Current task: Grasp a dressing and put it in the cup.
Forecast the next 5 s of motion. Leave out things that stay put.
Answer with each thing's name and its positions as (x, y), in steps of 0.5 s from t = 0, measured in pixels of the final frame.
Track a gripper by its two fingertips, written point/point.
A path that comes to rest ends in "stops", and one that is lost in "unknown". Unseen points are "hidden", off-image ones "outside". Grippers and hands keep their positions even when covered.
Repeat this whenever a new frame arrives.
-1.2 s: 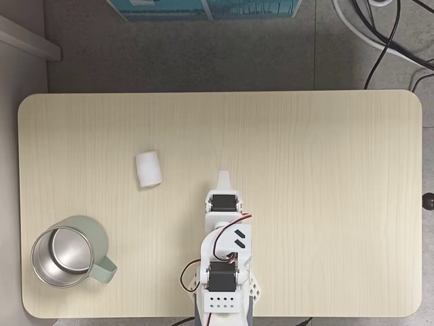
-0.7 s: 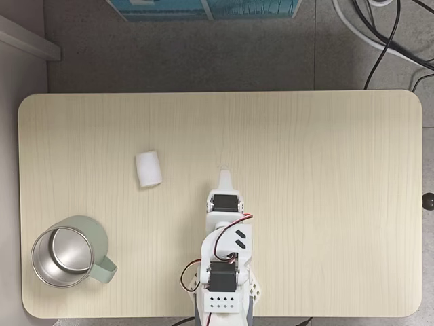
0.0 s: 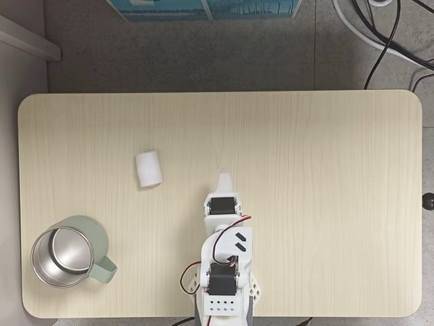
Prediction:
white gauze dressing roll: (149, 169) (149, 169) (149, 169) hidden hidden hidden hidden (111, 191) (72, 231) (56, 254) (70, 256)
white robot gripper: (225, 170)/(224, 168) (200, 166)/(195, 169) (156, 156)/(152, 160) (166, 168)/(141, 174) (166, 167)/(138, 176) (153, 166)/(130, 178) (139, 167)/(121, 182) (114, 183)/(101, 200) (73, 221)/(64, 242) (50, 243)/(44, 269) (37, 254)/(36, 275)

